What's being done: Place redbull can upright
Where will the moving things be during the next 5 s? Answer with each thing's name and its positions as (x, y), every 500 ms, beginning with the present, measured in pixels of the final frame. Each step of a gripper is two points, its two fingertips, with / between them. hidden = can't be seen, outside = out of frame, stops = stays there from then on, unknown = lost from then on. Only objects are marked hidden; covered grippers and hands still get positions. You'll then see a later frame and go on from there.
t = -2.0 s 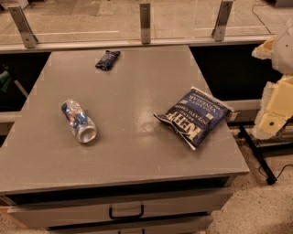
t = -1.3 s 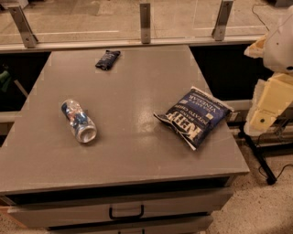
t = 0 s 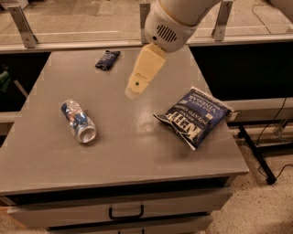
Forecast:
crumpled Red Bull can: (79, 121) (79, 121) (79, 121) (79, 121) (79, 121) (82, 120) (86, 118) (91, 99) (97, 80) (98, 66) (91, 64)
robot gripper: (131, 95)/(153, 48) (111, 100)/(138, 53) (84, 102)/(120, 61) (64, 104)/(110, 71) (49, 108)/(110, 87) (61, 114)/(106, 96) (72, 120)/(103, 104) (75, 98)/(102, 85) (79, 76)/(100, 65) (79, 61)/(97, 51) (72, 60)/(89, 49)

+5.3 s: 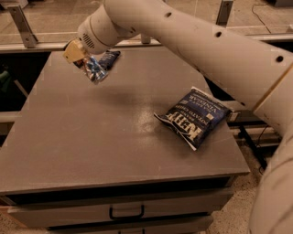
crumpled Red Bull can: (86, 62) (77, 60) (75, 61) (73, 63) (72, 63) (70, 63) (69, 64) (68, 65) (66, 66) (67, 70) (69, 75)
robot gripper: (68, 60)/(83, 48) (60, 55)/(74, 43) (57, 57)/(71, 43) (55, 58)/(69, 44) (54, 58)/(70, 44) (54, 59)/(71, 43) (53, 60)/(70, 44) (51, 60)/(68, 45) (50, 62)/(67, 47) (51, 66)/(68, 50) (53, 70)/(70, 54)

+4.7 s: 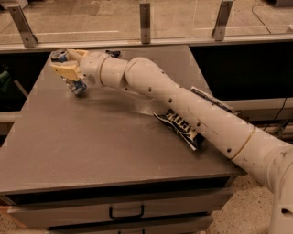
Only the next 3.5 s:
crumpled Red Bull can: (68, 72) (71, 76) (78, 77) stops
robot gripper: (51, 67)/(68, 52) (52, 74)/(73, 54) (50, 86)/(83, 54) (65, 81)/(103, 45) (81, 76)/(124, 35) (98, 67)/(146, 22) (119, 53)/(172, 1) (126, 49)/(175, 0)

